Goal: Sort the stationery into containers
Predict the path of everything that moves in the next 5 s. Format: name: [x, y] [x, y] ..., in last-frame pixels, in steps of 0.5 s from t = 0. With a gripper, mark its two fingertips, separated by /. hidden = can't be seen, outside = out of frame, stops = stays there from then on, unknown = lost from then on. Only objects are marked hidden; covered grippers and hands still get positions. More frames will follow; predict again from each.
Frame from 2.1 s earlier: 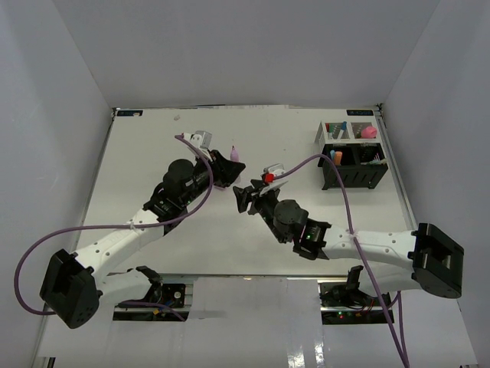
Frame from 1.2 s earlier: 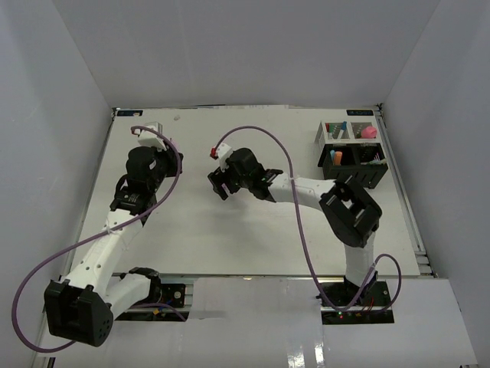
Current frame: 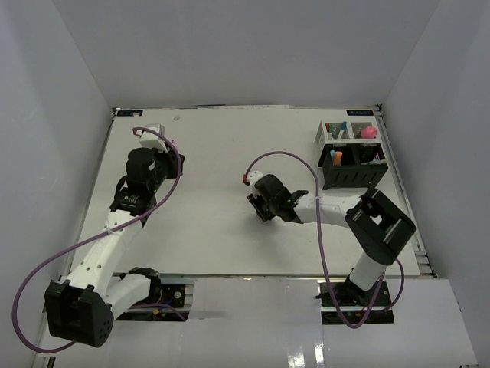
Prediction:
purple highlighter body: [178, 157] [178, 156] [179, 156] [181, 157] [185, 158] [200, 160] [206, 163] [205, 163] [204, 163] hidden hidden
purple highlighter cap: hidden hidden hidden [273, 220] [273, 220] hidden [224, 132] [209, 136] [206, 139] [205, 141] [206, 147]
robot's left gripper: [179, 156]/[183, 156] [180, 156]/[184, 156] [181, 156]/[184, 156] [182, 156]/[185, 156] [185, 157]/[189, 157] [207, 160]/[210, 161] [214, 164]/[217, 166] stops
robot's right gripper: [258, 213]/[263, 209] [263, 218]/[272, 212] [267, 220]/[275, 213] [263, 218]/[270, 211] [269, 218]/[272, 215] [252, 170]/[257, 167] [216, 130]/[222, 128] [206, 134]/[212, 132] [201, 139]/[207, 137] [200, 142]/[206, 140] [201, 147]/[207, 146]

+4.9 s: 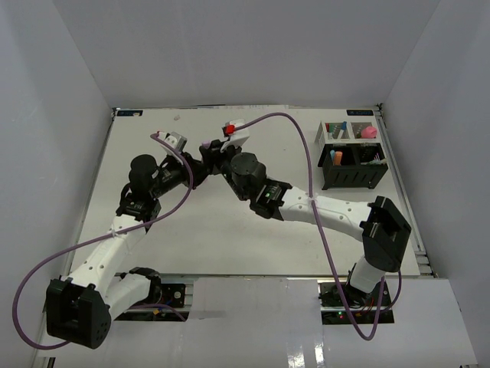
purple highlighter body: hidden hidden hidden hidden hidden [211, 176] [213, 178] [226, 194] [241, 204] hidden hidden
purple highlighter cap: [206, 146] [206, 150] [205, 153] [206, 154] [210, 155] [211, 157] [213, 159] [212, 166] hidden hidden hidden
robot's left gripper: [211, 165]/[214, 166] [211, 168]/[213, 170] [211, 171]/[214, 173] [213, 170]/[215, 172] [217, 170]/[219, 172] [217, 173]/[220, 174] [218, 174]/[220, 175] [213, 178]/[218, 182] [203, 171]/[219, 181] [187, 175]/[208, 178] [184, 174]/[205, 177]
robot's right gripper: [202, 146]/[208, 145] [201, 152]/[207, 151] [201, 157]/[206, 155] [201, 159]/[207, 157] [205, 160]/[211, 158] [207, 164]/[212, 162] [208, 164]/[213, 163] [218, 181]/[223, 179] [270, 170]/[276, 169] [352, 129]/[358, 130] [347, 134]/[358, 135]

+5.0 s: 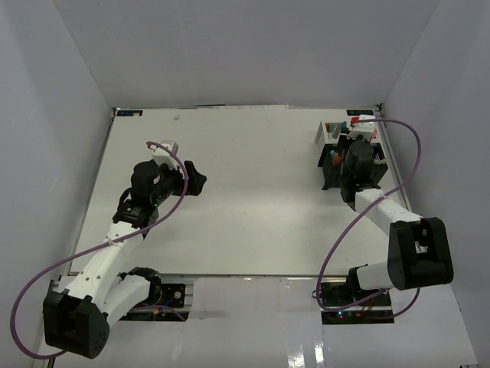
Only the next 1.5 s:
robot's left gripper: [184, 174]/[205, 177] [180, 173]/[203, 175] [148, 152]/[175, 153] [131, 179]/[159, 178]
robot's right gripper: [347, 134]/[358, 135] [351, 130]/[380, 133] [378, 160]/[411, 163] [376, 190]/[409, 192]

